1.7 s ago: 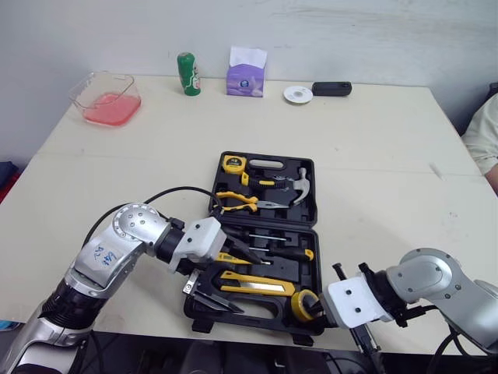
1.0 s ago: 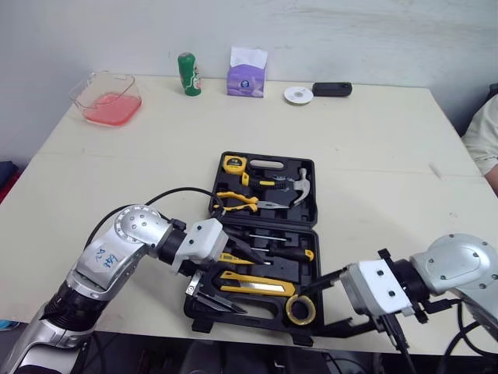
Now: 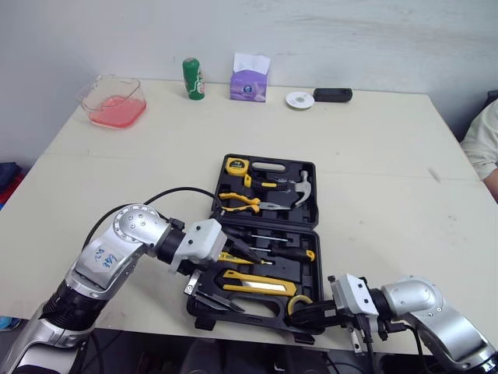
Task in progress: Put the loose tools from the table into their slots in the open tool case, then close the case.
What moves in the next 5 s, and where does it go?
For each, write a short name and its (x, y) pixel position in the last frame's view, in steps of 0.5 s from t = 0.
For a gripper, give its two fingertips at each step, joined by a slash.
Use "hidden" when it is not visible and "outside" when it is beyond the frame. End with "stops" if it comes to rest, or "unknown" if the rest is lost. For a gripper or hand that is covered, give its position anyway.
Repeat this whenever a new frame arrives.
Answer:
yellow tape roll: (300, 310) (300, 310) (301, 309) (301, 306) (301, 301) (301, 300) (302, 296) (304, 286) (305, 272) (300, 249) hidden
black plastic tool case: (258, 245) (258, 245) (258, 243) (259, 240) (259, 237) (259, 236) (260, 232) (261, 221) (263, 204) (263, 182) (248, 217)
left gripper: (244, 311)/(261, 263) (199, 251)/(201, 230) (197, 224)/(198, 216) (203, 222)/(203, 214) (193, 223)/(189, 213) (210, 207)/(207, 199) (224, 193)/(223, 187) (224, 188)/(222, 182) (222, 179)/(221, 173) (211, 168)/(203, 158) (184, 202)/(160, 179)
right gripper: (286, 321)/(289, 316) (321, 262)/(323, 257) (322, 234)/(322, 229) (321, 229)/(323, 221) (335, 226)/(340, 213) (318, 211)/(321, 202) (304, 198)/(305, 193) (307, 193)/(307, 187) (311, 184)/(312, 178) (322, 176)/(329, 162) (335, 226)/(359, 186)

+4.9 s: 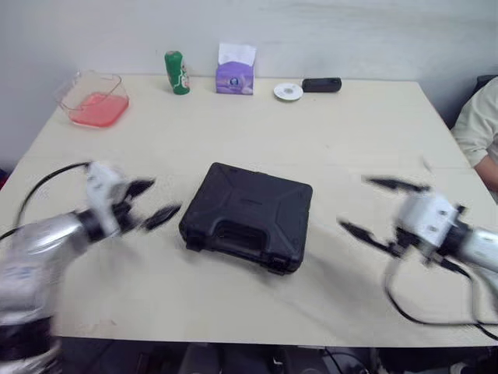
black plastic tool case: (247, 217) (251, 217) (255, 216) (258, 216) (283, 204) (283, 204) (289, 205) (308, 211) (312, 215) (314, 219) (317, 222)
left gripper: (181, 205)/(155, 181) (196, 190)/(179, 173) (211, 175)/(203, 165) (224, 164)/(224, 160) (231, 182)/(230, 178) (226, 162)/(226, 158) (237, 167)/(236, 163) (248, 174)/(248, 170) (268, 180)/(268, 176) (301, 191)/(301, 187) (334, 201)/(335, 197)
right gripper: (338, 221)/(363, 179) (323, 243)/(339, 214) (307, 265)/(315, 249) (294, 281)/(295, 276) (328, 256)/(329, 251) (324, 268)/(325, 263) (327, 259)/(329, 254) (357, 255)/(359, 251) (362, 250)/(364, 246) (368, 244)/(371, 240) (375, 238)/(377, 234)

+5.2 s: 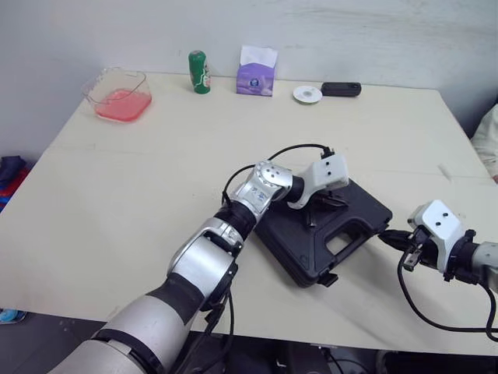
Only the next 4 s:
black plastic tool case: (318, 224) (314, 222) (307, 221) stops
left gripper: (347, 206)/(348, 202) (357, 211)/(359, 207) (357, 217)/(359, 213) (355, 216)/(357, 212) (344, 213)/(346, 210) (319, 210)/(321, 206) (308, 247)/(310, 244) (309, 256)/(311, 253) (298, 251)/(301, 244)
right gripper: (377, 236)/(380, 232) (374, 233)/(377, 229) (370, 222)/(372, 217) (372, 230)/(374, 226) (369, 241)/(372, 237) (359, 258)/(361, 253) (325, 275)/(328, 271) (319, 278)/(321, 274) (333, 273)/(336, 264)

